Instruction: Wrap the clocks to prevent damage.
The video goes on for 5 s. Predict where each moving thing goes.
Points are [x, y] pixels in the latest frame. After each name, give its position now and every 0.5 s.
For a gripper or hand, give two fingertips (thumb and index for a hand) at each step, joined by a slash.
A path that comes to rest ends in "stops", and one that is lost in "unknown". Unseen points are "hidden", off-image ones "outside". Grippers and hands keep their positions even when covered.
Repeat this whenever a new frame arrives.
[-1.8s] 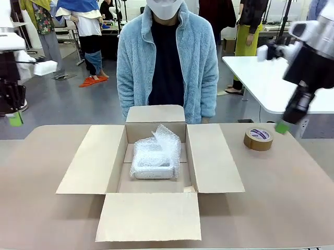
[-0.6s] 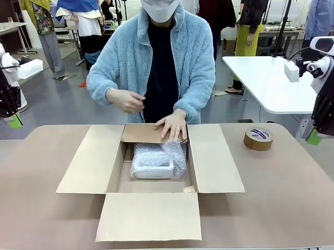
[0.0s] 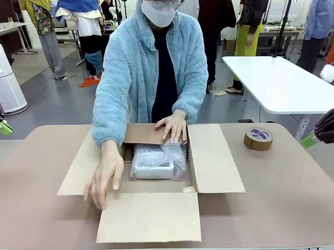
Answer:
hand on the left: [116, 189]/[103, 208] [112, 153]/[113, 185] [124, 162]/[120, 174] [131, 132]/[127, 140] [136, 108]/[134, 114] outside outside outside outside outside outside
hand on the right: [156, 126]/[164, 139] [155, 131]/[168, 141] [157, 138]/[175, 147] [156, 145]/[175, 160] [155, 151]/[174, 169] [156, 150]/[174, 169] [156, 151]/[175, 167] stops
robot's left gripper: [10, 133]/[10, 133] [8, 136]/[8, 136] [8, 136]/[8, 136] [7, 137]/[7, 137] [7, 137]/[8, 137] [7, 137]/[8, 137] [8, 137]/[8, 137] [8, 137]/[8, 137] [25, 135]/[25, 135] [55, 144]/[55, 144] [66, 163]/[66, 162]
robot's right gripper: [302, 145]/[302, 145] [310, 129]/[310, 130] [310, 135]/[310, 135] stops

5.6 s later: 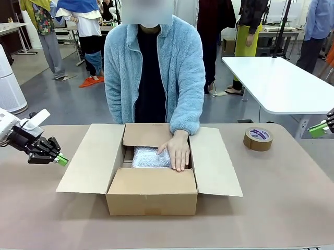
hand on the right: [157, 154]/[174, 169] [157, 153]/[174, 169] [157, 153]/[174, 169] [157, 154]/[174, 169] [158, 155]/[174, 169] [160, 156]/[174, 169] [161, 157]/[173, 169] [165, 146]/[174, 157] [185, 124]/[189, 132] outside outside
robot's left gripper: [66, 163]/[66, 163] [79, 165]/[79, 165] [85, 171]/[85, 171] [89, 156]/[89, 156] [96, 144]/[96, 144] [117, 142]/[117, 142] [129, 145]/[129, 145] stops

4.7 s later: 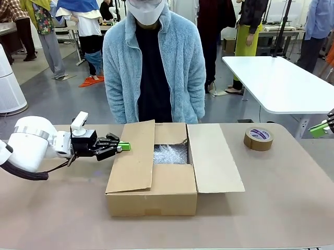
robot's right gripper: [311, 133]/[311, 133] [311, 133]/[311, 133] [302, 141]/[302, 142] [279, 155]/[279, 155] [283, 155]/[283, 155] [256, 171]/[256, 172] [237, 169]/[237, 169] [226, 170]/[226, 170] [223, 157]/[223, 157] [218, 149]/[218, 149] [204, 149]/[204, 149]

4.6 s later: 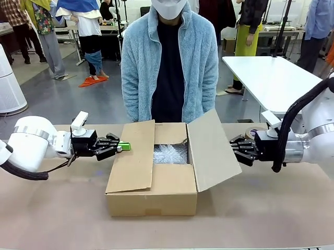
brown tape roll: [258, 139] hidden hidden hidden hidden hidden hidden hidden hidden hidden [167, 96]
hand on the left: outside outside outside outside outside outside outside outside [142, 123]/[140, 129] [163, 105]/[162, 108] [160, 85]/[163, 85]
hand on the right: outside outside outside outside outside outside [198, 124]/[201, 130] [205, 122]/[210, 126] [225, 114]/[238, 114] [230, 119]/[238, 122] [171, 86]/[172, 91]
robot's right gripper: [216, 150]/[216, 150] [201, 147]/[201, 147] [193, 150]/[193, 150] [181, 146]/[181, 146] [178, 155]/[178, 155] stops

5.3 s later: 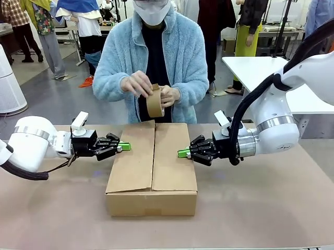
brown tape roll: [155, 102] [153, 115] [151, 120] [151, 124] [151, 128] [151, 129] [151, 126] [153, 125] [154, 123] stops
hand on the left: [151, 89]/[152, 94] [147, 134]/[148, 140] [145, 176]/[143, 181] [152, 183]/[148, 188] [159, 190]/[153, 195] [166, 192]/[156, 201] [169, 187]/[156, 205] [169, 187]/[156, 206] [169, 187]/[156, 207] [170, 183]/[156, 206] [165, 126]/[162, 139]
hand on the right: [159, 87]/[161, 93] [152, 99]/[161, 108] [150, 107]/[159, 117] [150, 112]/[160, 122] [150, 117]/[160, 127] [148, 117]/[159, 128] [147, 113]/[158, 125] [149, 113]/[159, 123] [152, 113]/[160, 121] [154, 116]/[161, 122] [154, 116]/[162, 122]

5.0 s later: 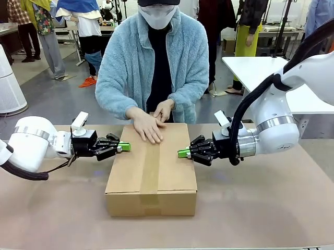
cardboard box: [152, 169] [152, 169] [152, 169] [152, 169] [152, 169] [152, 169] [152, 169] [152, 168] [149, 148] [167, 115] [217, 88]
brown tape roll: [156, 124] [173, 115] [200, 123] [227, 131] [255, 139] stops
hand on the left: [165, 126]/[162, 139] [160, 123]/[163, 131] [148, 123]/[150, 131] [137, 124]/[137, 131] [126, 124]/[125, 130] [123, 122]/[121, 129] [121, 120]/[117, 128] [122, 124]/[119, 139] [129, 109]/[123, 122] [143, 87]/[136, 100] [181, 74]/[186, 83]
hand on the right: [154, 116]/[162, 122] [172, 107]/[177, 116] outside outside outside outside [193, 120]/[197, 142] [185, 121]/[191, 140] [181, 109]/[187, 125] [191, 89]/[198, 101] [213, 69]/[220, 78]
robot's left gripper: [130, 147]/[130, 147] [130, 147]/[130, 147] [130, 147]/[130, 147] [130, 147]/[130, 147] [127, 142]/[127, 142] [105, 122]/[105, 122] [75, 109]/[75, 108] [67, 105]/[67, 105] [66, 105]/[67, 105] [67, 105]/[67, 105] [61, 108]/[69, 100]
robot's right gripper: [178, 154]/[178, 154] [178, 154]/[178, 154] [178, 154]/[178, 154] [178, 154]/[178, 154] [179, 145]/[179, 145] [191, 116]/[191, 116] [220, 105]/[220, 105] [224, 106]/[224, 106] [223, 105]/[223, 105] [223, 104]/[223, 105] [224, 99]/[225, 109]

